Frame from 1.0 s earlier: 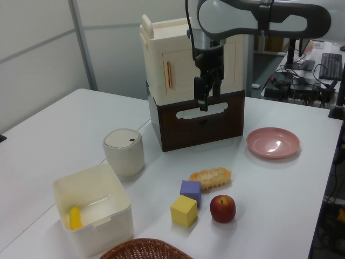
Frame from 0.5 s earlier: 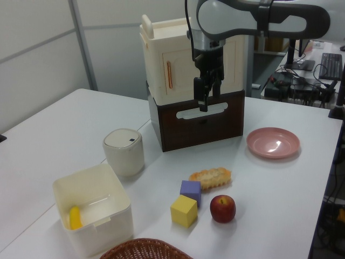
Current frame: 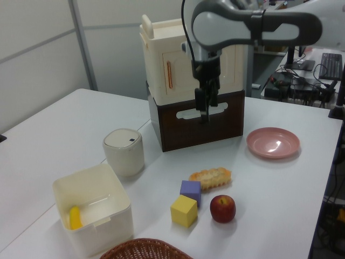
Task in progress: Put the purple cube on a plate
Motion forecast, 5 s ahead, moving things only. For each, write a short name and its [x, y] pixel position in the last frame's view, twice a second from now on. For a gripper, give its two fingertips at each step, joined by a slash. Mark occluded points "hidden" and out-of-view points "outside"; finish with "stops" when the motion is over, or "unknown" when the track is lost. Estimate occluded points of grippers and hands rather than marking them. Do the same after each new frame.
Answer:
purple cube: [191, 194] [191, 194] [191, 194] [191, 194] [191, 194] [191, 194] [190, 193] [192, 187] [221, 148] [254, 128] [269, 127]
ridged bread roll: [210, 179] [210, 179] [210, 179] [210, 179] [210, 179] [210, 179] [211, 179] [211, 178] [216, 168] [220, 172] [222, 175]
gripper: [214, 107]/[206, 120] [196, 139]/[194, 155] [189, 176]/[189, 194] [188, 182]/[189, 200] [191, 175]/[191, 192] [193, 175]/[192, 193] [193, 181]/[193, 194] [196, 178]/[195, 189] [225, 140]/[223, 150] [259, 118]/[260, 125] [275, 118]/[276, 125]

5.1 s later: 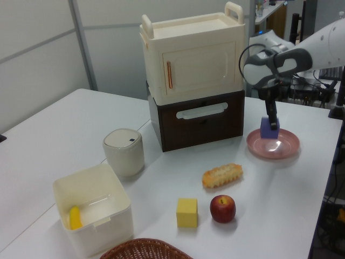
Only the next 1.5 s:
purple cube: [270, 128] [264, 137] stops
gripper: [274, 120]/[275, 128] [272, 119]/[274, 131] [255, 109]/[250, 122] [224, 111]/[210, 126]

